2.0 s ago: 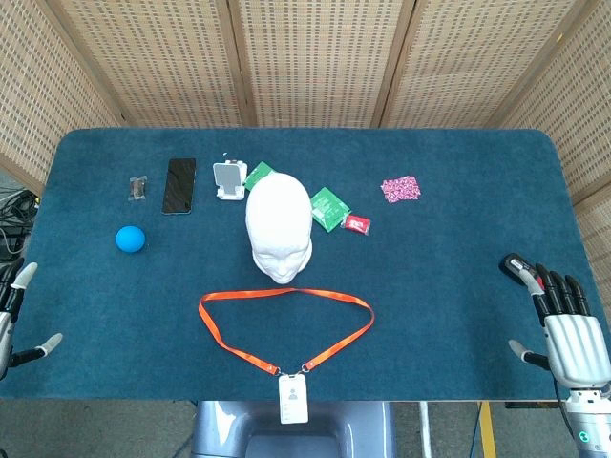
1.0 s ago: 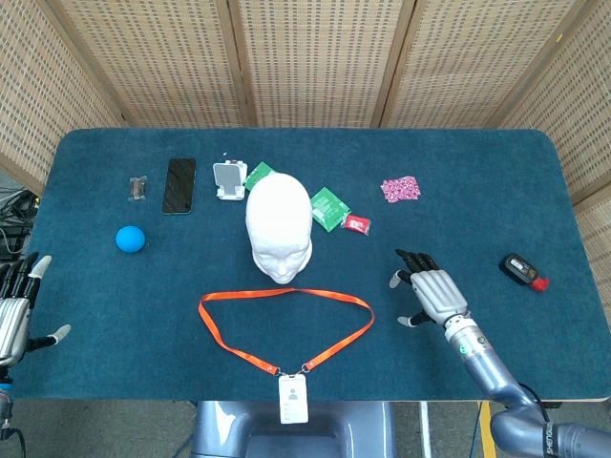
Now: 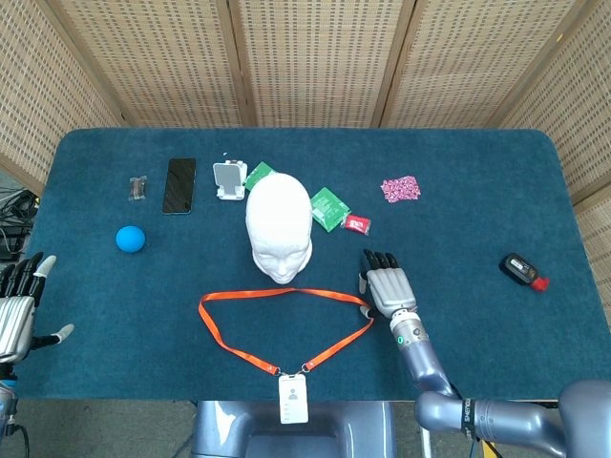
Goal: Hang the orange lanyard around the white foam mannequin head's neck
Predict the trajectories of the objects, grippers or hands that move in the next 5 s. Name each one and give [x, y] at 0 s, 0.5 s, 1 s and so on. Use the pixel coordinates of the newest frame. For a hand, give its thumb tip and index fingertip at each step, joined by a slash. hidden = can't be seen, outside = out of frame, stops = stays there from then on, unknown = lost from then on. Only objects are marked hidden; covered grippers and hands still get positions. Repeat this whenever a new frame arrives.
left robot hand: [73, 325]/[54, 257] [73, 325]/[55, 257] [77, 323]/[61, 254] [89, 317]/[76, 250] [166, 303]/[172, 271] [197, 300]/[202, 280] [207, 301]/[211, 285] [209, 302]/[212, 291] [210, 302]/[212, 294] stops

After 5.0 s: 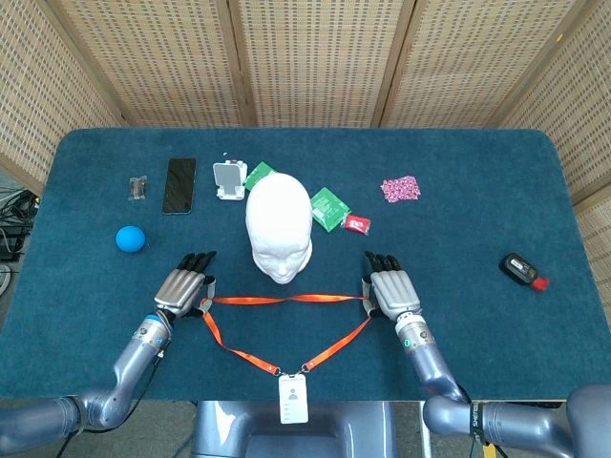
orange lanyard with white badge: [287, 352] [288, 352] [288, 353] [288, 351] [287, 313] [287, 280] [285, 245] [284, 225] [281, 212] [284, 256] [283, 260]
left robot hand: [210, 302]/[212, 297] [213, 300]/[215, 295] [213, 295]/[215, 290] [214, 288]/[216, 284] [208, 273]/[210, 269] [201, 254]/[203, 249] [199, 223]/[199, 219] [192, 203]/[193, 198] [194, 188]/[193, 183] [205, 212]/[186, 142] [181, 218]/[161, 143]
right robot hand: [365, 301]/[366, 296] [359, 302]/[361, 298] [350, 315]/[349, 310] [342, 315]/[341, 309] [345, 285]/[344, 280] [352, 259]/[352, 254] [361, 214]/[362, 208] [363, 187]/[364, 181] [361, 177]/[362, 172] [357, 204]/[368, 136] [372, 213]/[383, 142]

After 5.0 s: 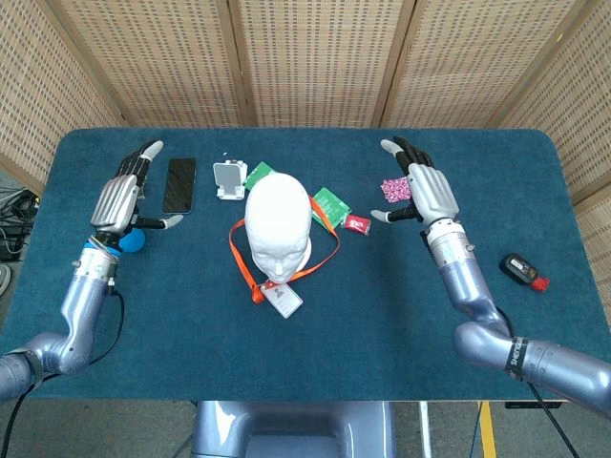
orange lanyard with white badge: [283, 260] [283, 260] [283, 260] [283, 260] [283, 260] [283, 260] [283, 260] [283, 262] [282, 266] [280, 275] [278, 290]
left robot hand: [181, 218]/[161, 143] [136, 259]/[124, 187] [159, 323]/[183, 259] [204, 301]/[232, 270] [222, 300]/[248, 281] [244, 304]/[268, 289] [258, 302]/[278, 286] [265, 311]/[286, 298] [265, 320]/[286, 308] [263, 333]/[284, 322] [263, 351]/[285, 342]
right robot hand: [372, 213]/[383, 142] [418, 245]/[424, 175] [465, 284]/[468, 216] [489, 325]/[490, 260] [492, 334]/[495, 268] [489, 335]/[491, 269] [492, 334]/[495, 267] stops

